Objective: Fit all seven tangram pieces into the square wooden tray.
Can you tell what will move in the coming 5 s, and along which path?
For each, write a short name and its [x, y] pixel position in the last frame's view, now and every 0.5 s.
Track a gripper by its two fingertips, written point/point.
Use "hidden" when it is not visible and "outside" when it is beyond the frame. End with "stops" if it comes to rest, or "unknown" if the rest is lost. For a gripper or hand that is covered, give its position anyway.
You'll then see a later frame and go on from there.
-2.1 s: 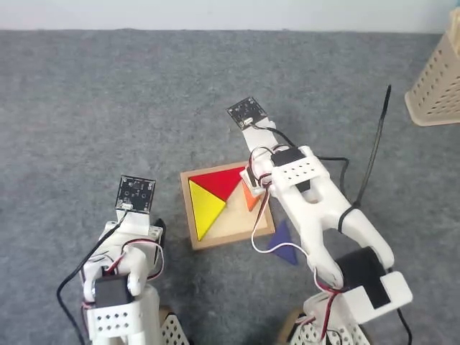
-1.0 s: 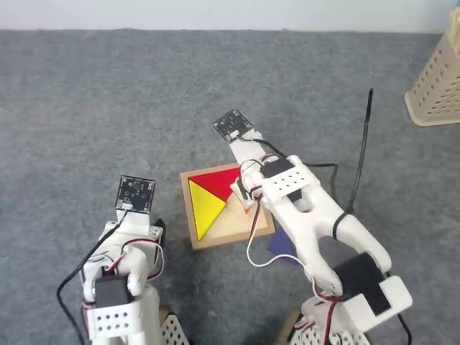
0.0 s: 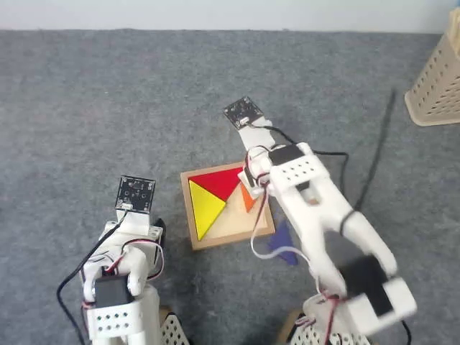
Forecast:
right gripper: [262, 188]/[268, 185] [289, 198]/[297, 191] [305, 207]/[315, 197] [305, 211]/[318, 198] [306, 210]/[319, 197] [307, 209]/[321, 195] [303, 209]/[314, 195] [301, 208]/[310, 194] [302, 205]/[311, 191] [296, 200]/[304, 186] [260, 188]/[264, 175]

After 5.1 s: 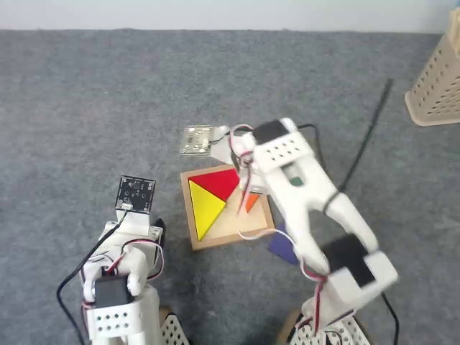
right gripper: [253, 186]/[257, 172] [242, 196]/[237, 183] [243, 203]/[231, 191] [244, 200]/[231, 186] [244, 184]/[239, 170] [257, 175]/[265, 167] [239, 209]/[245, 204] [235, 206]/[241, 201] [234, 201]/[240, 196] [231, 203]/[237, 198] [236, 208]/[242, 203]

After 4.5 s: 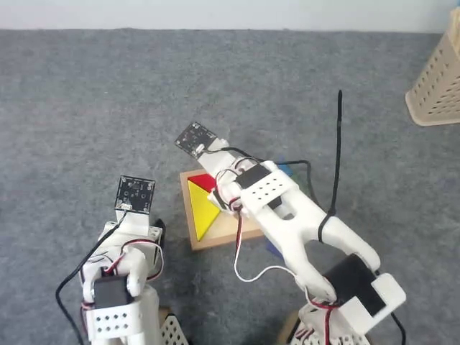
right gripper: [231, 203]/[237, 198] [236, 208]/[242, 203] [241, 213]/[247, 208] [242, 204]/[248, 199] [248, 193]/[253, 189] [248, 194]/[254, 190] [254, 185]/[261, 182] [277, 189]/[290, 184] [287, 196]/[305, 188] [283, 197]/[304, 185] [282, 195]/[303, 184]

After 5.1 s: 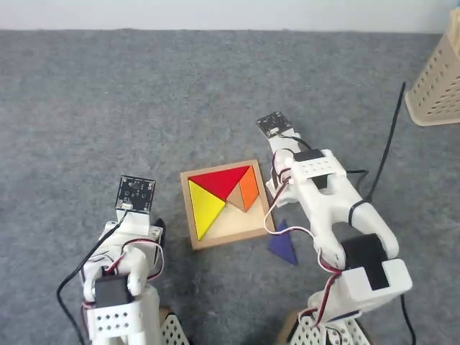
right gripper: [282, 194]/[303, 183] [290, 188]/[310, 180] [246, 207]/[261, 193] [226, 222]/[239, 205] [225, 224]/[238, 206] [225, 224]/[238, 206] [224, 224]/[238, 206] [227, 223]/[242, 207] [231, 222]/[243, 209] [233, 219]/[242, 210] [237, 221]/[243, 215]

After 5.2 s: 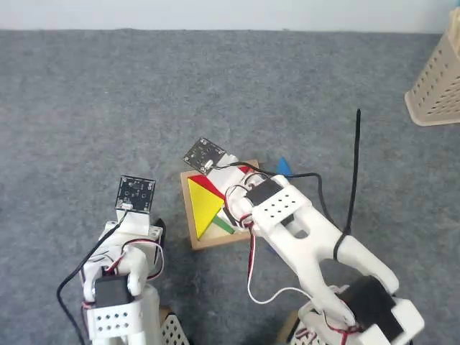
small light blue triangle piece: [283, 172] [283, 172] hidden hidden hidden hidden [282, 186] [282, 187] [285, 190] stops
right gripper: [239, 224]/[245, 218] [235, 218]/[241, 212] [242, 206]/[249, 201] [264, 187]/[271, 183] [278, 173]/[285, 171] [280, 169]/[288, 167] [281, 168]/[291, 166] [277, 181]/[292, 178] [277, 188]/[295, 184] stops

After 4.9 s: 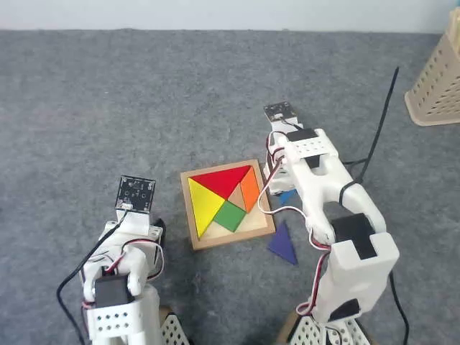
right gripper: [280, 190]/[293, 186] [280, 183]/[293, 179] [242, 210]/[252, 202] [222, 225]/[229, 214] [217, 231]/[222, 219] [217, 234]/[218, 221] [218, 235]/[216, 222] stops

